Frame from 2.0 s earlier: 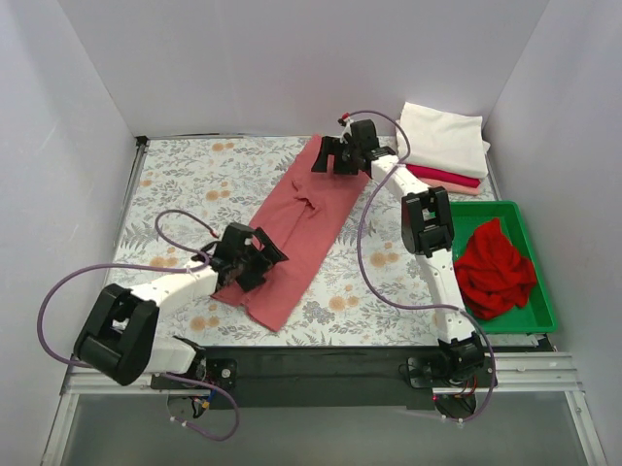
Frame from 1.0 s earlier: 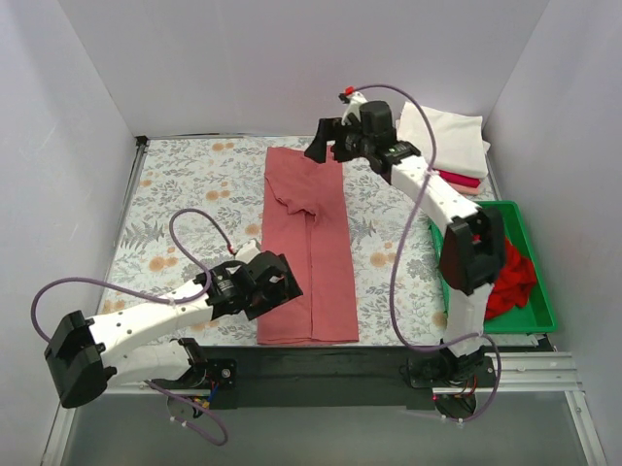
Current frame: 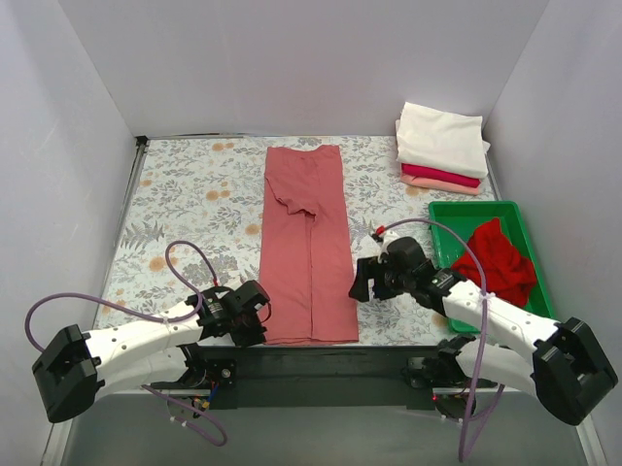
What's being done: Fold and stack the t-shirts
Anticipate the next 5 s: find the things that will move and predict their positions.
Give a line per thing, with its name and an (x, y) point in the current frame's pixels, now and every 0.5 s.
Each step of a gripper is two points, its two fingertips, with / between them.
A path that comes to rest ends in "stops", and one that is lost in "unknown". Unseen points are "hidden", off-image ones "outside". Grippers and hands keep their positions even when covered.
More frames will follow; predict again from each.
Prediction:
dusty pink t-shirt: (307, 247) (307, 247) (307, 246) (306, 236) (305, 220) (305, 211) stops
robot's left gripper: (262, 340)/(264, 339) (265, 338)/(267, 337) (266, 336)/(268, 336) (275, 308)/(277, 307) (277, 249)/(279, 248) (270, 217)/(271, 216) (265, 210)/(267, 209) (264, 215)/(273, 208) (252, 225)/(276, 207) (248, 265)/(271, 245) (251, 267)/(267, 253)
robot's right gripper: (349, 293)/(371, 289) (346, 342)/(363, 331) (351, 340)/(354, 338) (341, 301)/(341, 301) (335, 250)/(335, 250) (332, 219)/(332, 219) (337, 209)/(337, 209) (335, 209)/(340, 207) (332, 220)/(350, 214) (340, 253)/(357, 250) (347, 256)/(351, 255)

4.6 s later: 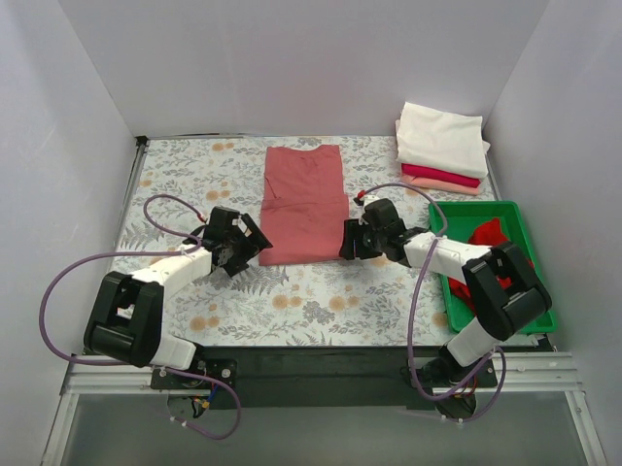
dusty pink t-shirt: (305, 207) (305, 209) (305, 212) (304, 217) (305, 234) (305, 250) (300, 256) (299, 253) (297, 249) (297, 244) (298, 241)
robot's left gripper: (248, 265)/(271, 245) (252, 266)/(267, 254) (265, 264)/(267, 262) (260, 273)/(261, 272) (257, 293)/(259, 292) (248, 269)/(250, 267) (238, 266)/(239, 265) (244, 246)/(245, 245) (247, 222)/(248, 221) (250, 206)/(251, 204) (255, 202)/(256, 201)
robot's right gripper: (340, 253)/(356, 251) (348, 256)/(350, 256) (348, 256)/(348, 256) (348, 271)/(348, 271) (344, 309)/(344, 309) (337, 305)/(337, 305) (334, 311)/(334, 311) (336, 274)/(336, 274) (341, 243)/(341, 243) (343, 225)/(343, 225) (341, 217)/(341, 217)

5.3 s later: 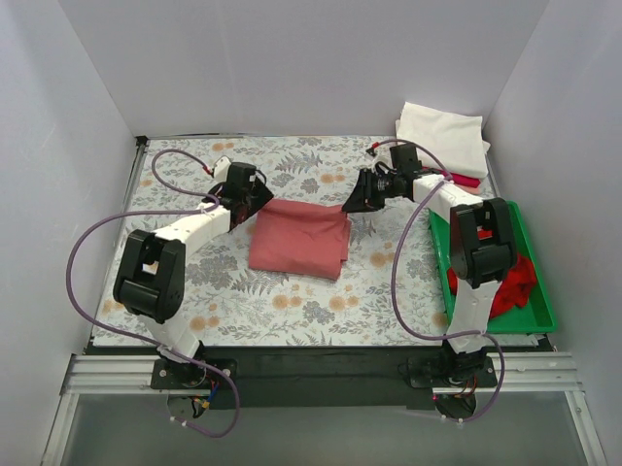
dusty pink t-shirt: (299, 239) (299, 239) (299, 239) (299, 239) (299, 237) (304, 225) (325, 193) (367, 150) (387, 129) (396, 108) (409, 111)
robot's left gripper: (252, 207)/(267, 194) (249, 208)/(272, 189) (231, 258)/(250, 235) (226, 285)/(246, 260) (228, 290)/(247, 266) (228, 291)/(248, 266) (223, 292)/(243, 267) (221, 284)/(241, 258) stops
robot's right gripper: (342, 209)/(346, 210) (343, 212)/(366, 214) (336, 233)/(363, 233) (327, 238)/(350, 239) (333, 242)/(336, 242) (336, 220)/(336, 220) (359, 166)/(359, 166) (397, 124)/(397, 124) (406, 101)/(406, 101) (429, 87)/(429, 87) (458, 90)/(458, 90)

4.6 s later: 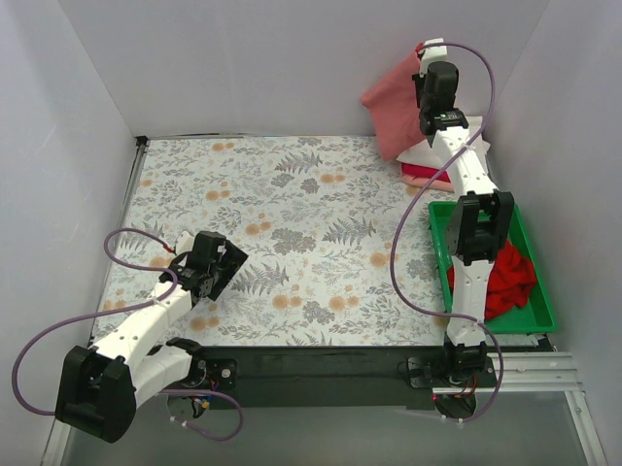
dusty pink t-shirt: (399, 106) (411, 113) (422, 119) (433, 126) stops
robot's left gripper: (224, 284)/(244, 257) (225, 285)/(245, 258) (226, 285)/(247, 259) (227, 279)/(248, 253) (221, 251)/(240, 224) (214, 239)/(234, 212) (215, 247)/(235, 220) (210, 247)/(231, 220) stops
robot's right gripper: (433, 87)/(433, 87) (462, 91)/(462, 91) (470, 109)/(474, 109) (454, 126)/(482, 131) (435, 137)/(467, 140) (435, 175)/(468, 182) (433, 143)/(456, 154) (426, 140)/(443, 153) (426, 148)/(443, 162) (431, 137)/(446, 151) (441, 155)/(441, 155)

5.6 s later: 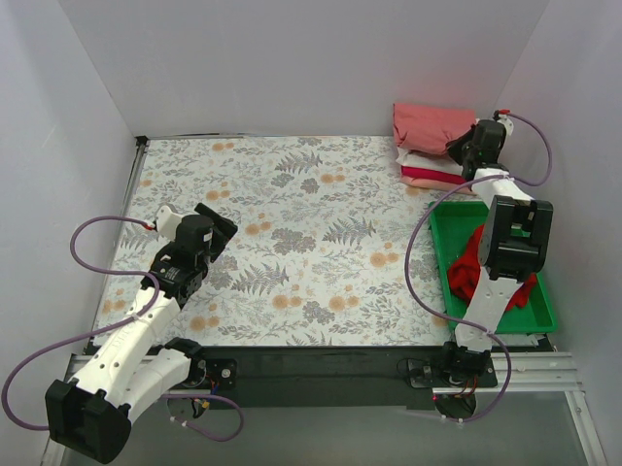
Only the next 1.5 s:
robot's right gripper: (452, 145)/(452, 145) (439, 156)/(456, 171) (434, 121)/(457, 132) (421, 145)/(444, 154)

